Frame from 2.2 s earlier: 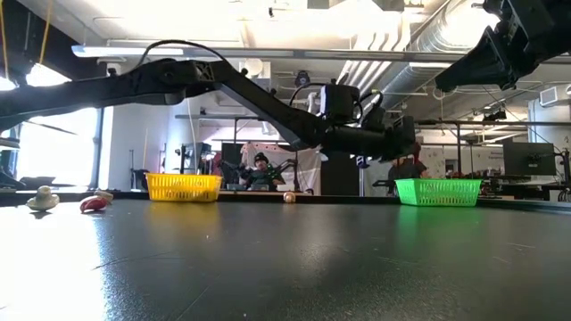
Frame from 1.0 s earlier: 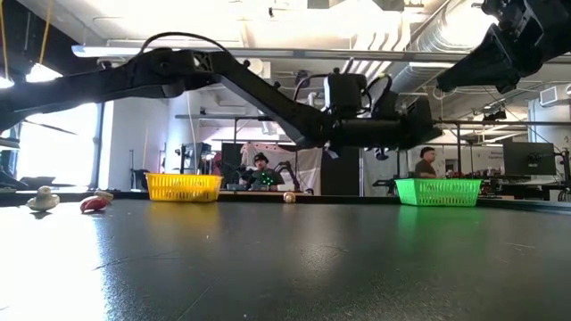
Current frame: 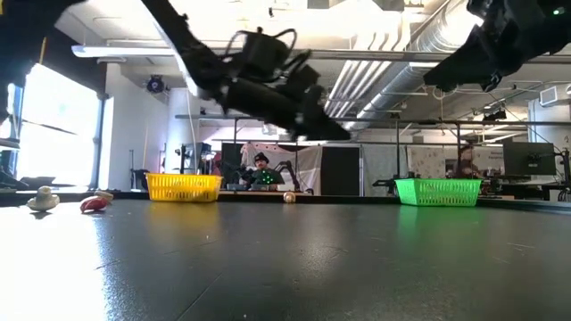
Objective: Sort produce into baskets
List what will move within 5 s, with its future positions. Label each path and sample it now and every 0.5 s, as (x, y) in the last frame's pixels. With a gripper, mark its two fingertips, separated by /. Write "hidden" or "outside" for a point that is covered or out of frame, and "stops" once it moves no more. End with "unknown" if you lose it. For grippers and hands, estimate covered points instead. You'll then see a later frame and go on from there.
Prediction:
white toy duck: (43, 200) (43, 200) (43, 200) (43, 200) (47, 199) (66, 198) (86, 196) (94, 195) (99, 194) (104, 193) (174, 185)
left gripper: (352, 137)/(348, 135) (279, 141)/(279, 138) (191, 137)/(195, 135) (69, 134)/(81, 134) (29, 171)/(55, 173) (45, 178)/(61, 179) (60, 185)/(67, 185) (71, 190)/(78, 189) (81, 194)/(89, 193) (91, 198)/(100, 196) (170, 179)/(175, 178)
right gripper: (423, 78)/(427, 85) (381, 81)/(384, 87) (353, 88)/(357, 95) (349, 91)/(351, 100) (348, 91)/(351, 99) (349, 93)/(352, 101) (350, 95)/(353, 103) (351, 97)/(354, 105) (352, 99)/(355, 107) stops

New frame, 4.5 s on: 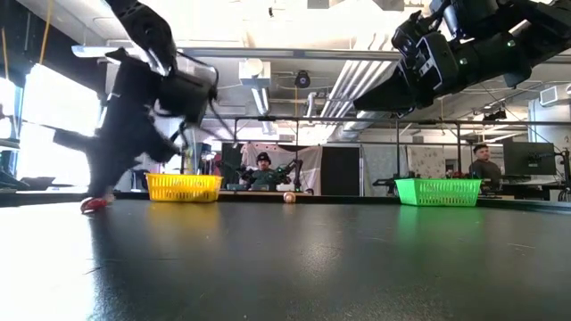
white toy duck: (104, 193) (174, 185) (187, 185) (186, 189) stops
left gripper: (91, 198)/(100, 196) (170, 179)/(175, 178) (194, 173)/(199, 172) (205, 170)/(210, 168) (216, 167)/(220, 165) (228, 110)/(232, 105) (232, 95)/(233, 86) stops
right gripper: (352, 102)/(356, 109) (352, 102)/(356, 109) (353, 110)/(356, 117) (353, 121)/(357, 127) (353, 132)/(357, 137) (428, 132)/(434, 135) (557, 144)/(569, 147) outside outside (566, 159)/(569, 155) outside

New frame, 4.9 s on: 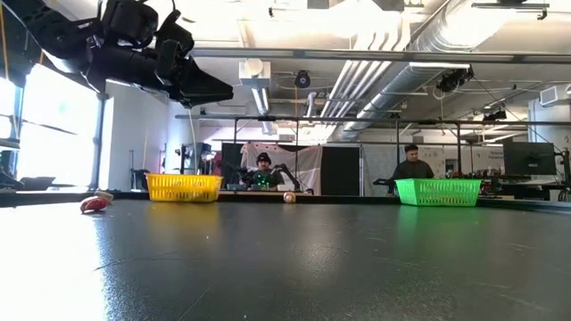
small baseball: (289, 197) (289, 197) (289, 197) (289, 197) (289, 197) (289, 197) (288, 197) (288, 197) (250, 165) (223, 150) (214, 159)
left gripper: (232, 97)/(233, 87) (235, 101)/(236, 92) (237, 104)/(238, 97) (240, 108)/(241, 103) (236, 112)/(236, 107) (233, 115)/(234, 111) (232, 119)/(233, 115) (230, 122)/(231, 119) (223, 115)/(224, 111) (216, 107)/(217, 102) (208, 96)/(209, 90)
right gripper: outside outside outside (393, 179)/(402, 181) (327, 186)/(334, 187) (305, 190)/(311, 190) (295, 193)/(300, 192) (287, 196)/(292, 194) (249, 163)/(254, 163) (223, 146)/(227, 148) (214, 155)/(218, 158)

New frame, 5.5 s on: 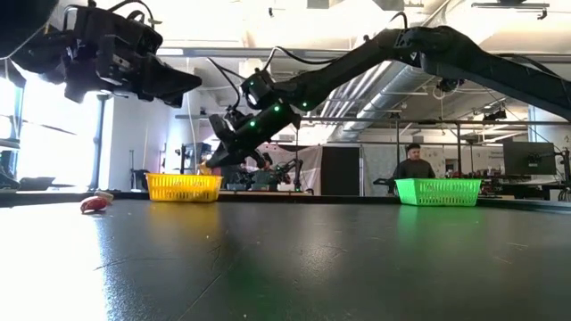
red chili pepper: (94, 204) (94, 204) (94, 204) (94, 204) (94, 204) (94, 204) (106, 198) (202, 161) (277, 82) (288, 73) (292, 71)
left gripper: (201, 85)/(202, 78) (179, 83)/(182, 78) (158, 82)/(163, 78) (132, 110)/(138, 107) (111, 147)/(126, 146) (90, 185)/(115, 184) (89, 203)/(111, 200) (191, 168)/(199, 164) (280, 92)/(282, 86) (293, 81)/(295, 74) (298, 86)/(299, 79)
right gripper: (204, 164)/(209, 168) (202, 157)/(207, 162) (199, 149)/(205, 157) (237, 138)/(243, 143) (269, 136)/(274, 140) (301, 133)/(304, 137) (311, 130)/(315, 134) (302, 119)/(306, 123) (293, 67)/(296, 78) (282, 55)/(295, 70) (281, 53)/(289, 62)

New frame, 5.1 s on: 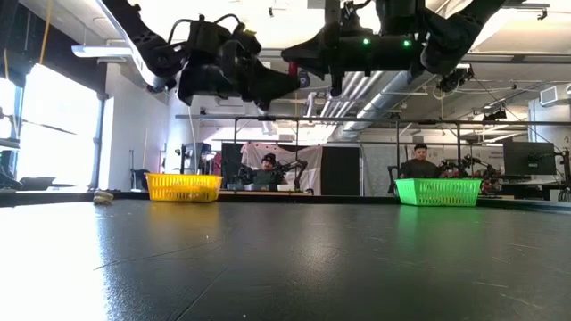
red chili pepper: (293, 70) (350, 101) (419, 163) (426, 185) hidden hidden hidden hidden hidden hidden hidden
green pepper: hidden hidden hidden hidden hidden hidden hidden hidden hidden (151, 111) (255, 47)
left gripper: (299, 87)/(299, 80) (294, 123)/(294, 115) (306, 117)/(308, 111) (304, 121)/(306, 114) (275, 104)/(272, 93) (89, 40)/(103, 43) outside outside outside (143, 134)/(153, 100) (253, 69)/(257, 53)
right gripper: (281, 54)/(288, 61) (343, 89)/(348, 93) (411, 160)/(418, 160) (420, 185)/(430, 185) (403, 176)/(421, 177) (365, 128)/(375, 140) (352, 126)/(360, 131) (333, 97)/(340, 106) (315, 68)/(320, 82) (297, 39)/(301, 57) (284, 10)/(288, 38)

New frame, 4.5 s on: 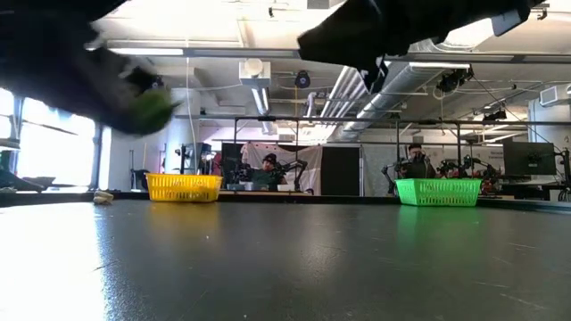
small beige toy: (103, 198) (103, 198) (103, 198) (103, 198) (103, 198) (103, 198) (103, 198) (102, 198) (92, 198) (78, 198) (68, 197)
green pepper: (151, 111) (255, 47) (278, 25) (280, 7) hidden hidden hidden hidden hidden hidden hidden
left gripper: (143, 134)/(153, 100) (253, 69)/(257, 53) (279, 47)/(277, 34) (265, 72)/(268, 65) (205, 120)/(213, 116) (145, 175)/(157, 171) (136, 185)/(144, 183) (124, 194)/(130, 193) (104, 198)/(111, 196) (86, 198)/(92, 196) (71, 193)/(77, 192)
right gripper: (297, 39)/(301, 57) (284, 10)/(288, 38) (280, 2)/(288, 23) (284, 0)/(291, 4) outside outside outside outside outside outside outside

